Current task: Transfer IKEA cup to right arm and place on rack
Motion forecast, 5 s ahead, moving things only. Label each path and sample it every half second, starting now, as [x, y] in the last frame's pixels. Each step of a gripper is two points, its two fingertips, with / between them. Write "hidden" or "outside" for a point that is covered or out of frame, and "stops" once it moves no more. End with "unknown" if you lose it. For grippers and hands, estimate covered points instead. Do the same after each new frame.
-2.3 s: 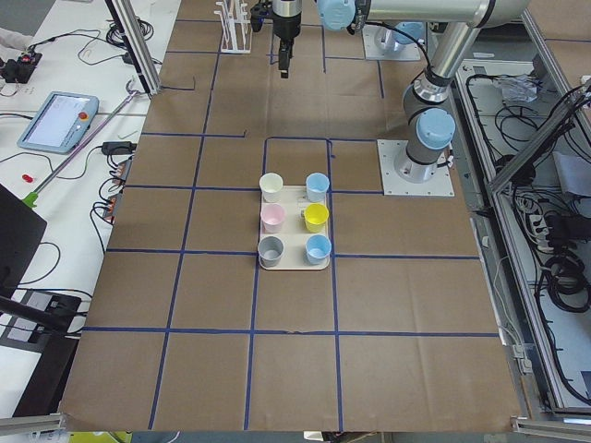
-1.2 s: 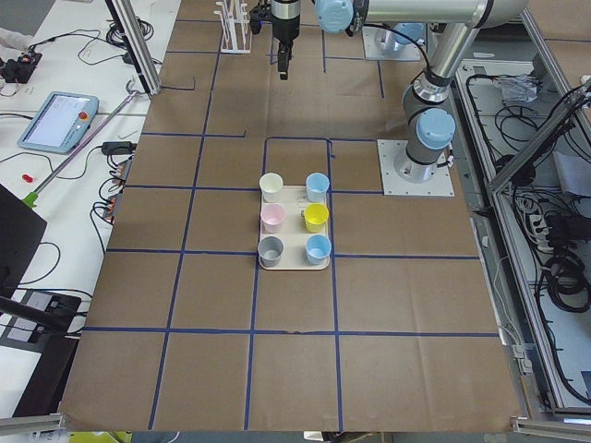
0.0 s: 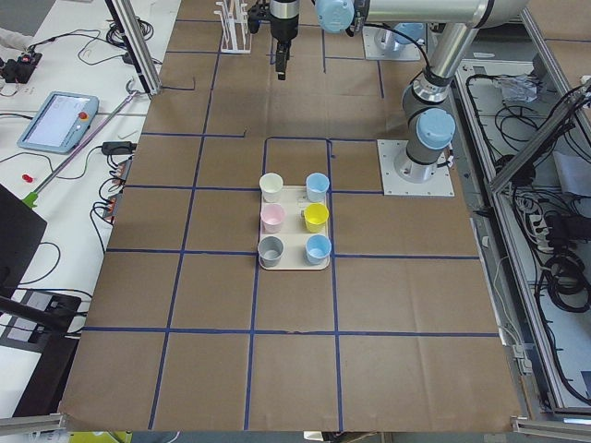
cream plastic cup: [272, 186] [272, 186] [272, 186] [272, 186] [272, 186] [272, 187] [272, 187] [272, 188] [270, 178] [263, 158] [245, 123]
robot's left gripper: [282, 80]/[286, 62] [280, 86]/[284, 68] [273, 120]/[278, 99] [270, 157]/[275, 135] [271, 176]/[275, 155] [275, 183]/[277, 162] [276, 185]/[278, 168] [274, 184]/[275, 176] [270, 174]/[270, 174] [270, 149]/[270, 149] [254, 110]/[254, 109]
robot's right gripper: outside outside outside outside [284, 1]/outside [293, 14]/[305, 19] [280, 13]/[292, 23] [273, 12]/[287, 26] [281, 23]/[296, 36] [280, 22]/[295, 35] [277, 10]/[290, 27]

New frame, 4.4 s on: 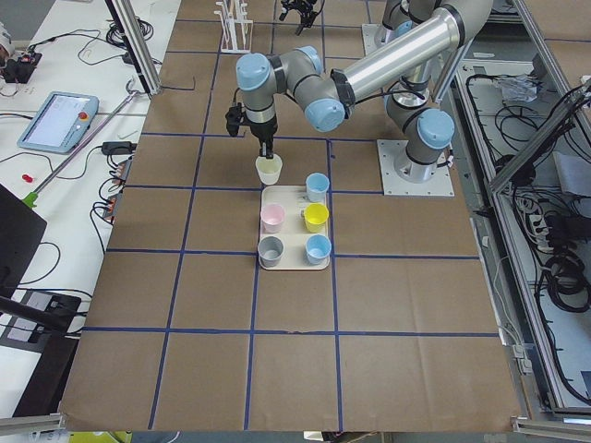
cream plastic cup: [269, 169] [250, 134] [232, 99] [216, 65] [229, 45] [242, 38] [254, 31] [259, 29] stops
robot's left gripper: [271, 157]/[271, 157] [260, 124]/[261, 124] [235, 76]/[235, 76] [222, 50]/[222, 50] [244, 41]/[244, 40] [260, 31]/[260, 31] [266, 28]/[267, 27] [271, 28]/[272, 28] stops
robot's right gripper: [281, 23]/[296, 36] [278, 14]/[291, 30] [276, 3]/[286, 21] outside/[282, 15] outside/[282, 17] [270, 0]/[282, 18] [270, 4]/[281, 22] [270, 4]/[282, 22] [265, 10]/[279, 29] [254, 16]/[269, 36] [250, 20]/[265, 39]

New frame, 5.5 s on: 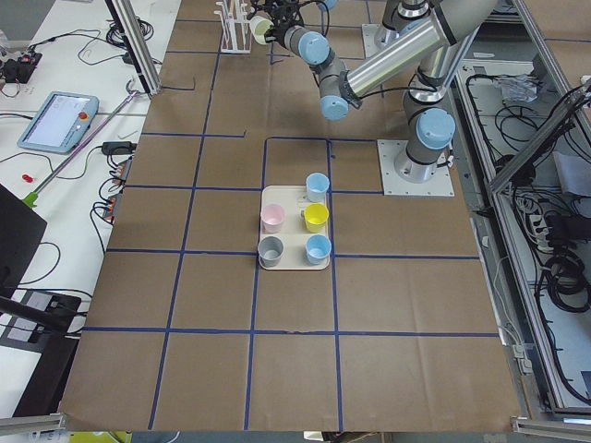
cream plastic cup: [260, 30] [260, 30] [259, 28] [254, 22] [248, 16] [245, 12] hidden hidden hidden hidden hidden
robot's left gripper: [272, 29]/[272, 28] [272, 29]/[272, 28] [271, 29]/[272, 28] [264, 31]/[279, 24] [247, 49]/[267, 36] [237, 84]/[250, 67] [242, 98]/[247, 78] [264, 89]/[263, 69] [273, 86]/[272, 68] [284, 95]/[280, 77] [314, 125]/[311, 105]
robot's right gripper: [249, 23]/[264, 41] [250, 25]/[261, 39] [250, 25]/[261, 39] [249, 25]/[260, 38] [244, 20]/[255, 34] [231, 2]/[239, 14] outside outside outside outside [207, 2]/outside

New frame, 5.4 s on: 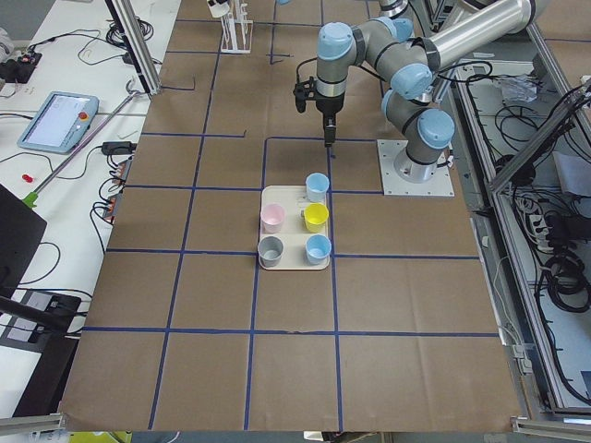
cream plastic cup: [219, 6] [219, 15] [220, 21] stops
light blue plastic cup: [317, 186] [317, 186] [317, 186] [317, 186] [316, 186] [314, 186] [311, 186] [298, 174] [264, 138] [231, 102] [238, 81]
robot's left gripper: [328, 145]/[326, 124] [319, 160]/[317, 138] [309, 177]/[308, 155] [314, 183]/[312, 162] [316, 184]/[314, 164] [316, 182]/[315, 173] [313, 178]/[313, 177] [300, 164]/[300, 163] [274, 130]/[274, 129] [239, 95]/[239, 94] [223, 59]/[223, 59]
robot's right gripper: [210, 5]/outside [211, 5]/outside outside outside outside outside outside/[260, 6] outside/[259, 10] outside/[258, 16] stops

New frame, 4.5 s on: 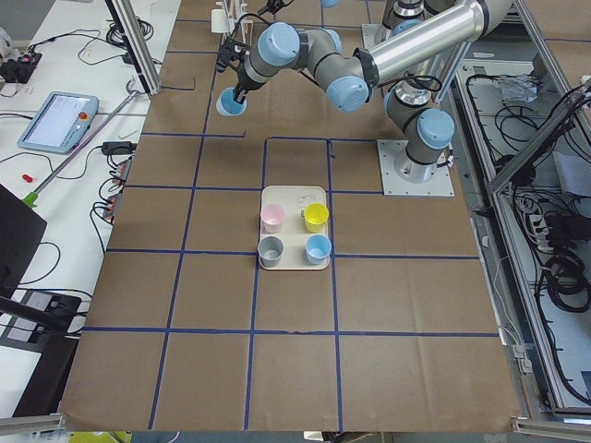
light blue plastic cup: [231, 102] [238, 81] [244, 60] [251, 40] [254, 38] [258, 35] stops
robot's left gripper: [239, 95]/[239, 95] [223, 59]/[223, 59] [247, 40]/[247, 40] [265, 39]/[265, 39] [266, 38]/[266, 37] [270, 34]/[270, 34] stops
robot's right gripper: outside/[258, 15] outside/[260, 17] outside/[263, 21] [254, 3]/[265, 24] [254, 8]/[267, 28] [255, 14]/[269, 33] [256, 17]/[270, 36] [254, 18]/[268, 37] [248, 21]/[263, 40] [247, 25]/[262, 43] [248, 27]/[262, 44]

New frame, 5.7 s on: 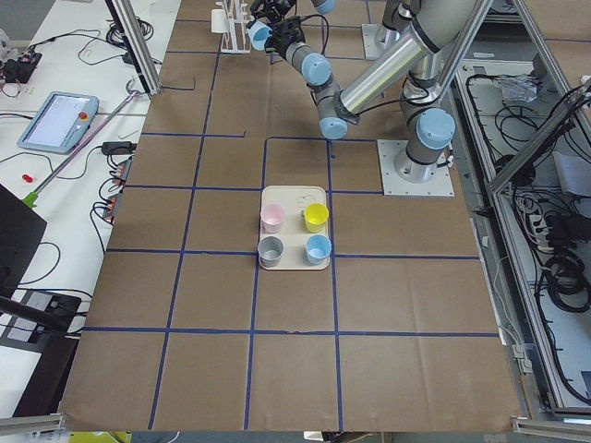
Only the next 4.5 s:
light blue plastic cup: [260, 35] [260, 35] [260, 33] [254, 27] [242, 17] hidden hidden hidden hidden hidden
robot's left gripper: [271, 34]/[271, 34] [269, 34]/[273, 32] [260, 42]/[281, 31] [242, 67]/[261, 51] [223, 92]/[233, 69] [226, 96]/[228, 76] [254, 81]/[256, 61] [272, 84]/[274, 64] [274, 89]/[275, 70] [273, 88]/[273, 69]
robot's right gripper: [248, 30]/[260, 44] [249, 31]/[260, 44] [249, 30]/[260, 43] [243, 25]/[254, 38] [227, 5]/[236, 18] outside outside outside outside outside

